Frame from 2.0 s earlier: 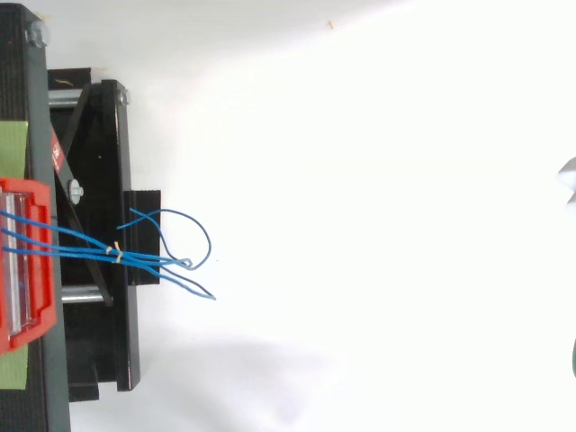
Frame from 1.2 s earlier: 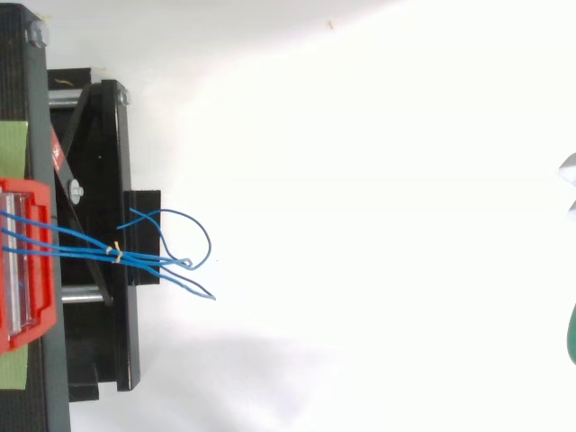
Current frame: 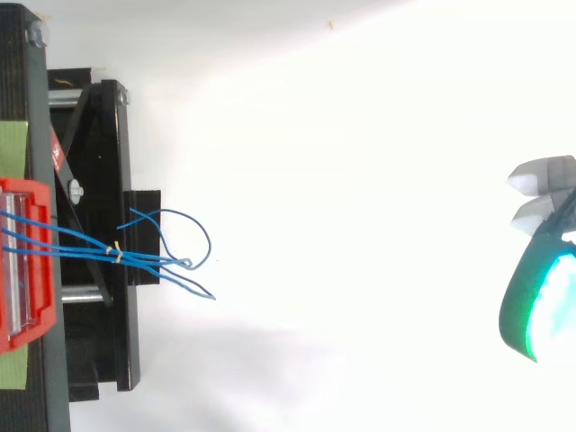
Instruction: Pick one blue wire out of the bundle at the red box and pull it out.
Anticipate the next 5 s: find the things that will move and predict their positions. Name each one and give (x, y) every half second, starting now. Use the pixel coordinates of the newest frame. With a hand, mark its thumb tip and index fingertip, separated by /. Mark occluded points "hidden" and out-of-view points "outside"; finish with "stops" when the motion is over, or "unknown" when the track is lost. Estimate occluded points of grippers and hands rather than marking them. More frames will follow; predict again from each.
robot hand with glowing fingertips: (574, 430)/(549, 362) (574, 360)/(491, 255) (574, 346)/(475, 241) (551, 296)/(412, 203) (470, 270)/(331, 187) (364, 277)/(258, 197) (239, 263)/(170, 200) (214, 276)/(151, 220) (185, 316)/(127, 261) (171, 341)/(112, 287) (152, 327)/(97, 280)

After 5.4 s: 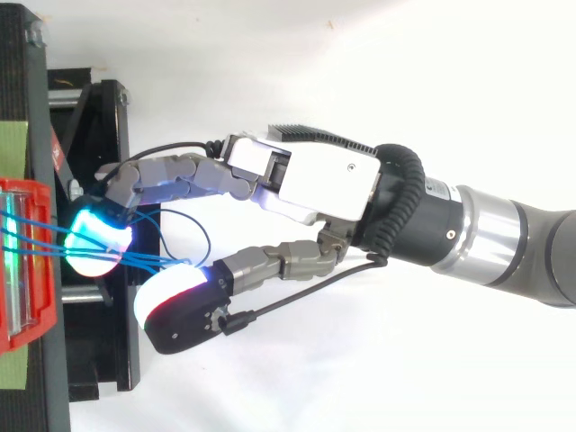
blue wire: (121, 250) (121, 251) (127, 256) (127, 256) (128, 256) (130, 256) (133, 259) (132, 258) (132, 260) (135, 264) (139, 256)
blue wire: (112, 244) (112, 245) (121, 249) (121, 249) (123, 249) (125, 249) (126, 250) (125, 250) (127, 253) (130, 257) (133, 248)
blue wire: (124, 264) (124, 264) (129, 267) (129, 268) (129, 269) (129, 269) (131, 270) (131, 269) (130, 275) (133, 280) (137, 272)
robot hand with glowing fingertips: (137, 315)/(85, 274) (131, 307)/(100, 281) (128, 301)/(116, 290) (127, 294)/(116, 292) (128, 298)/(118, 292) (129, 301)/(119, 292) (135, 314)/(121, 293) (129, 300)/(123, 293) (134, 308)/(125, 297) (143, 313)/(133, 302) (155, 300)/(148, 293)

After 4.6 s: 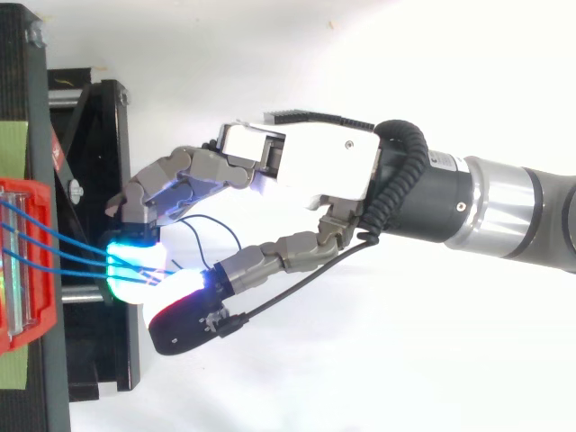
blue wire: (136, 265) (140, 254) (146, 246) (154, 241) (153, 239) (153, 238) (152, 236) (153, 236) (154, 236) stops
blue wire: (131, 258) (134, 247) (141, 242) (148, 240) (148, 238) (147, 237) (147, 235) (148, 236) (148, 238) (148, 239) (152, 242)
blue wire: (133, 281) (139, 270) (148, 262) (156, 257) (158, 256) (161, 255) (163, 254) (162, 255) (159, 257) (164, 258) (170, 262)
robot hand with glowing fingertips: (145, 314)/(135, 303) (156, 298)/(149, 291) (161, 289)/(155, 283) (159, 287)/(154, 279) (160, 281)/(159, 277) (161, 275)/(164, 275) (161, 270)/(167, 274) (164, 276)/(167, 274) (168, 283)/(167, 274) stops

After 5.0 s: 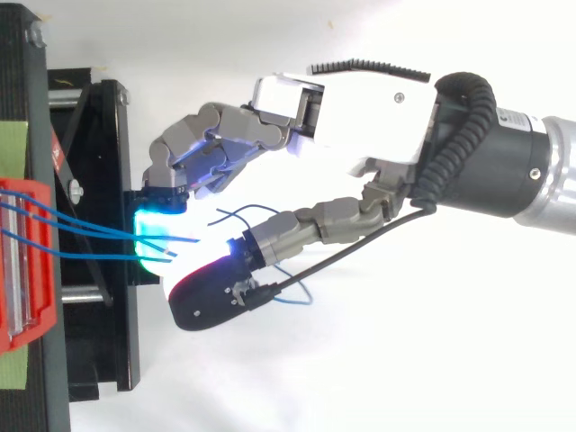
blue wire: (152, 242) (154, 240) (153, 241) (152, 242) (151, 243) (151, 246) (150, 247) (150, 247) (151, 252) (153, 255) (155, 255)
blue wire: (170, 262) (171, 260) (170, 261) (169, 261) (168, 262) (165, 267) (164, 270) (164, 271) (161, 275) (160, 278) (155, 277)
robot hand with glowing fingertips: (165, 285)/(163, 275) (160, 274)/(165, 274) (161, 275)/(165, 274) (161, 276)/(164, 274) (163, 279)/(163, 274) (172, 292)/(162, 274) (167, 284)/(162, 274) (161, 277)/(162, 275) (169, 288)/(164, 276) (175, 302)/(174, 275) (176, 306)/(180, 274)

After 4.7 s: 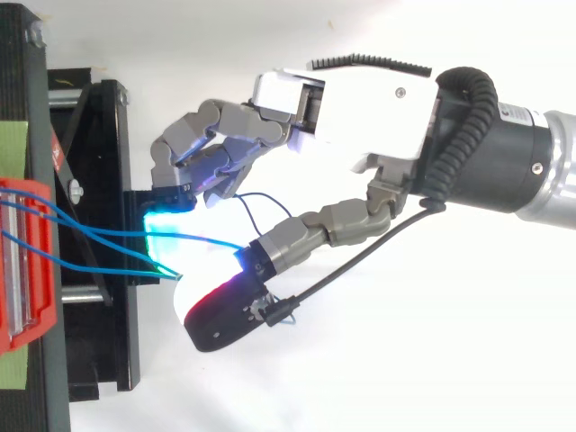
blue wire: (159, 234) (161, 233) (162, 233) (157, 231) (149, 230) (156, 232) (157, 231) (157, 229) (168, 229) (171, 229) (172, 229)
blue wire: (154, 256) (155, 255) (157, 254) (151, 249) (140, 239) (152, 237) (151, 228) (151, 227) (130, 254) stops
blue wire: (161, 277) (151, 277) (142, 277) (134, 276) (132, 274) (134, 274) (128, 274) (123, 273) stops
robot hand with glowing fingertips: (176, 308)/(180, 274) (176, 305)/(180, 274) (177, 302)/(181, 274) (175, 300)/(181, 274) (170, 299)/(180, 274) (173, 303)/(180, 273) (170, 289)/(176, 271) (151, 253)/(172, 269) (161, 282)/(171, 270) (155, 272)/(170, 270) (147, 254)/(169, 269)

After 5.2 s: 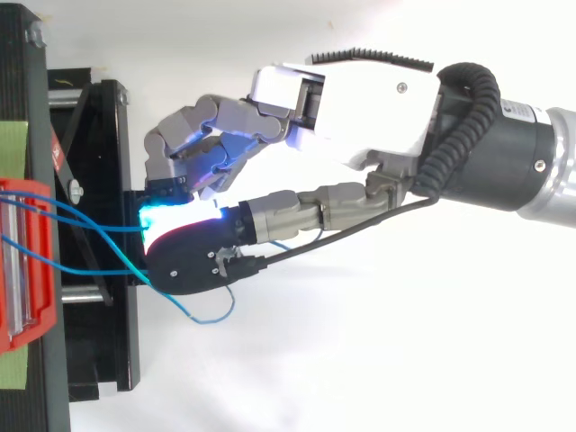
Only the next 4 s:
blue wire: (173, 229) (168, 229) (172, 229) (172, 228) (185, 218) (221, 189) (246, 165) (257, 151) (257, 148)
blue wire: (131, 257) (127, 261) (127, 260) (128, 261) (121, 254) (105, 188) (106, 186) (115, 195) (117, 190)
robot hand with glowing fingertips: (145, 247)/(169, 268) (153, 272)/(169, 269) (148, 259)/(171, 269) (150, 255)/(175, 269) (178, 242)/(203, 259) (256, 199)/(282, 224) (315, 178)/(336, 202) (338, 164)/(357, 188) (339, 160)/(357, 185)

